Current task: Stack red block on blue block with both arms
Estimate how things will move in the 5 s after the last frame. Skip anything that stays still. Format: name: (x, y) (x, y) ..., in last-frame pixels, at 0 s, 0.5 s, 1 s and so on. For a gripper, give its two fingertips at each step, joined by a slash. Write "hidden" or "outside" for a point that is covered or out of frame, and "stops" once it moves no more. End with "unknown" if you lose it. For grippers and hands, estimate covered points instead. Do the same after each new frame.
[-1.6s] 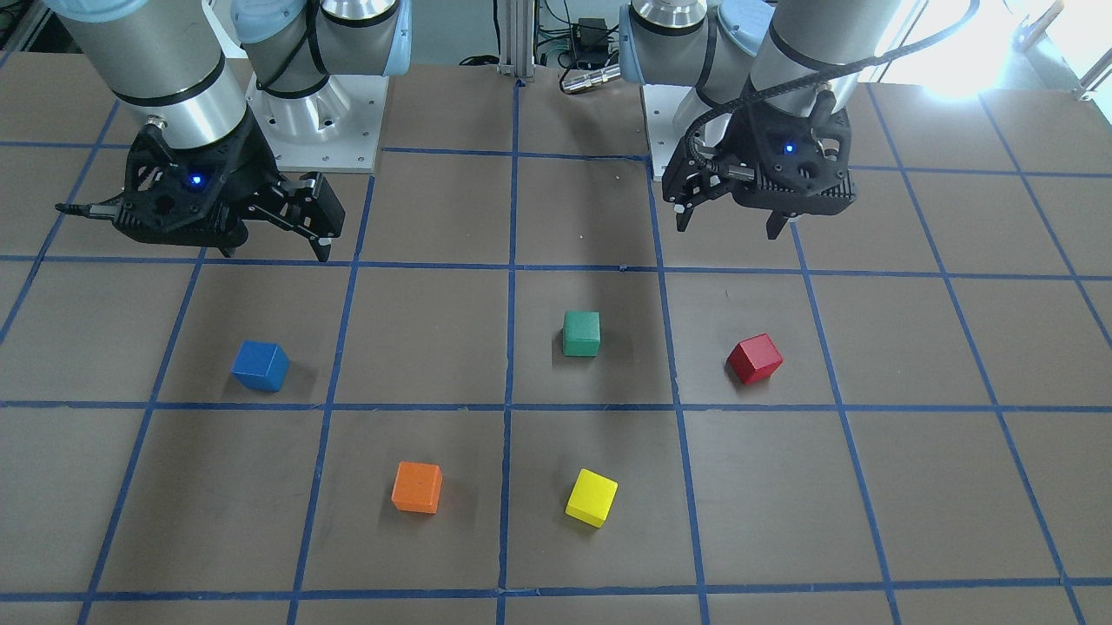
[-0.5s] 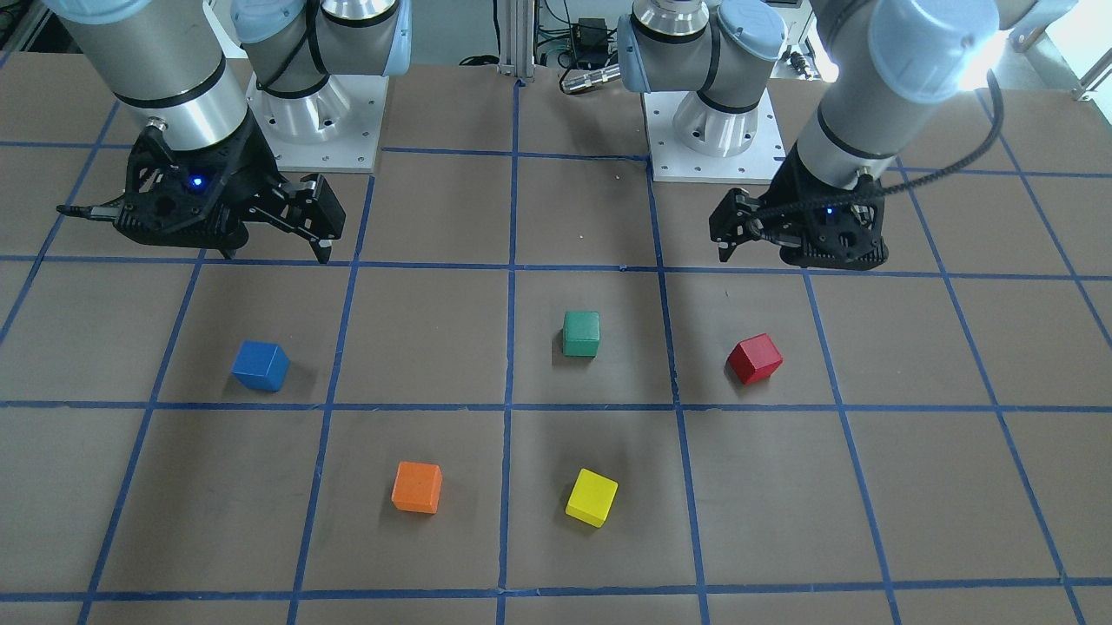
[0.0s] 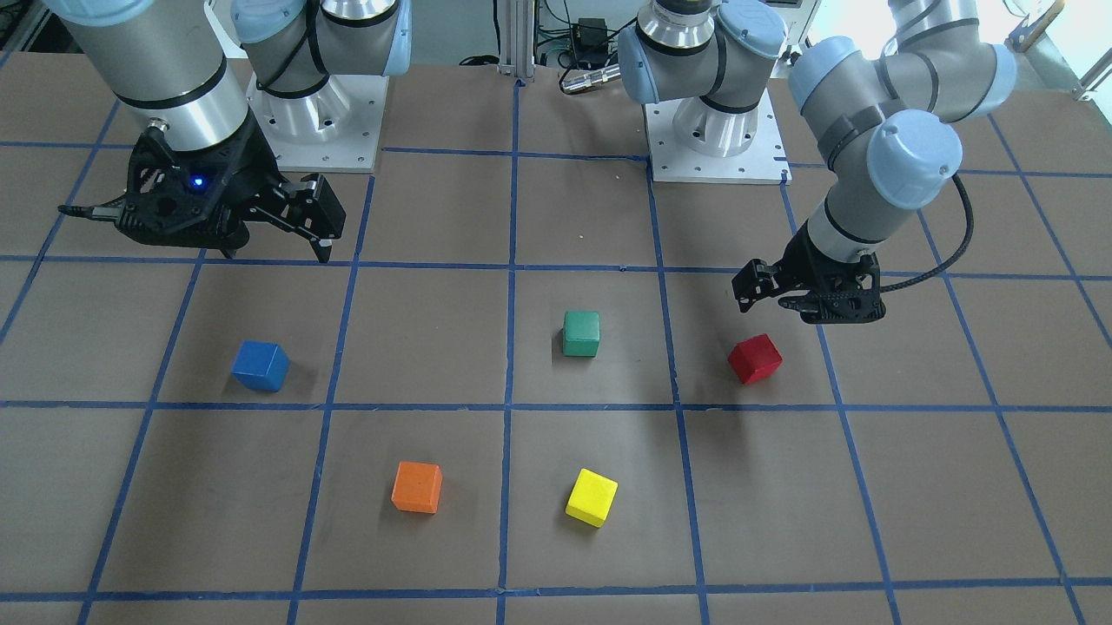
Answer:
red block: (754, 359) (754, 359) (754, 360) (753, 366) (731, 370) (641, 368) (552, 367) (483, 366) (467, 363) (457, 360) (457, 357)
robot's left gripper: (803, 305)/(743, 307) (791, 326)/(737, 334) (779, 344)/(727, 355) (768, 359)/(734, 365) (760, 370)/(723, 371) (657, 365)/(616, 360) (561, 371)/(521, 368) (502, 369)/(465, 368) (484, 360)/(448, 361) (484, 356)/(438, 356) (508, 343)/(445, 342)
robot's right gripper: (323, 254)/(238, 250) (322, 253)/(237, 250) (321, 253)/(236, 250) (321, 252)/(236, 249) (314, 253)/(229, 249) (307, 252)/(221, 247) (298, 251)/(211, 246) stops

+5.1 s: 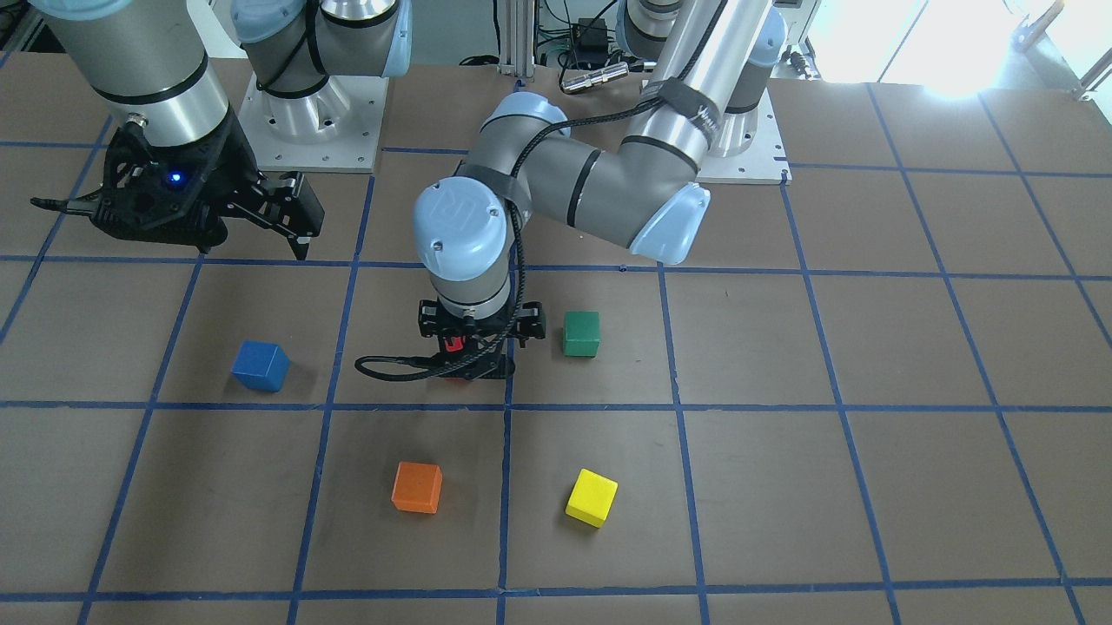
robot's left gripper: (523, 342)/(458, 342) (659, 311)/(586, 318) (765, 244)/(687, 247) (769, 243)/(694, 242) (755, 226)/(678, 220) stops
robot's right gripper: (300, 251)/(214, 245) (306, 250)/(220, 245) (307, 250)/(221, 245) (308, 250)/(222, 245) (310, 250)/(224, 245) (333, 253)/(252, 248) (450, 308)/(378, 303) (482, 347)/(416, 341) (489, 350)/(427, 345) (483, 345)/(423, 341) (477, 349)/(433, 348)

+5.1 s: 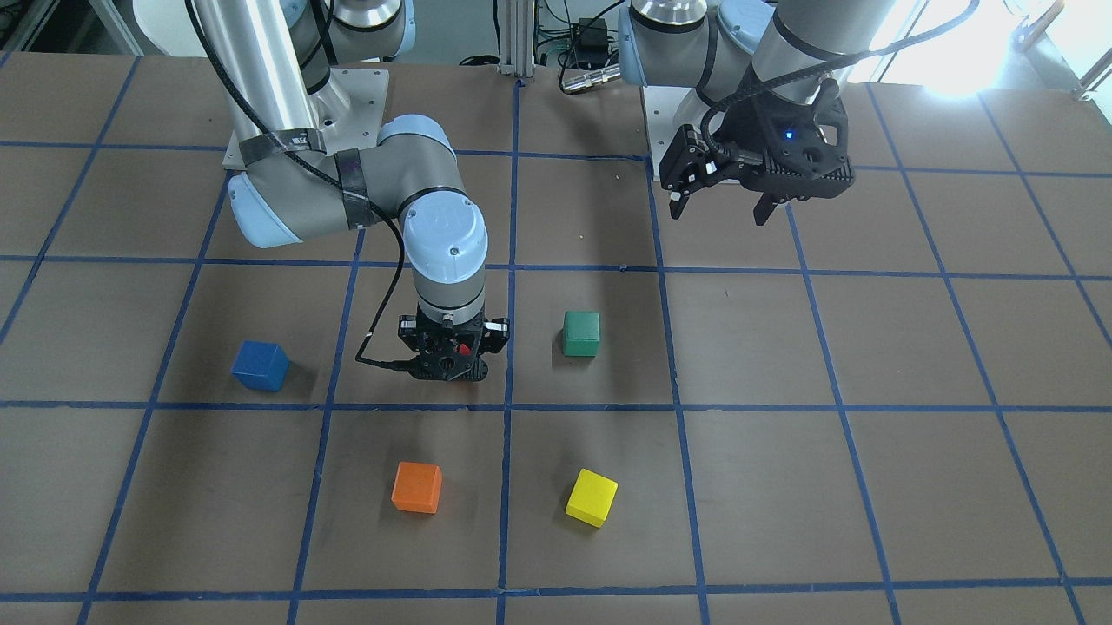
red block: (457, 356) (396, 345) (336, 335) (290, 335) (247, 338) (235, 345) (237, 354) (239, 352) stops
robot's right gripper: (475, 352)/(436, 351) (453, 353)/(415, 354) (362, 330)/(321, 328) (292, 326)/(250, 323) (260, 331)/(219, 329) (255, 348)/(214, 347) (257, 351)/(216, 350) (258, 351)/(218, 349) (261, 349)/(220, 348) stops

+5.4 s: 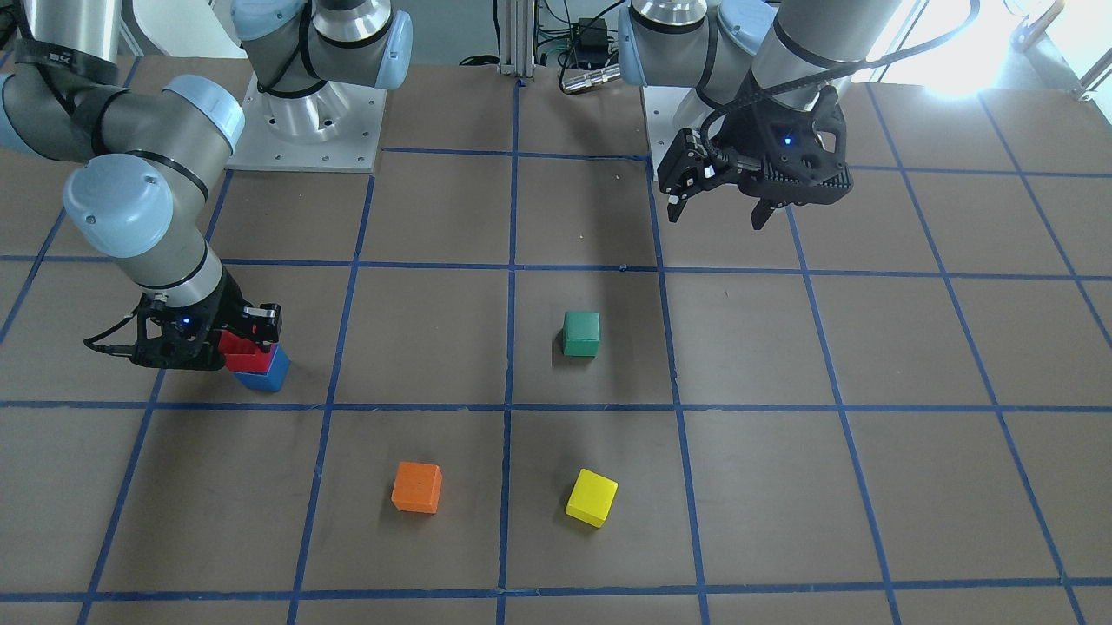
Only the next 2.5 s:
robot's right gripper: (266, 346)/(226, 345) (270, 348)/(210, 346) (238, 327)/(160, 322) (302, 256)/(218, 251) (319, 257)/(231, 248) (322, 268)/(235, 260)

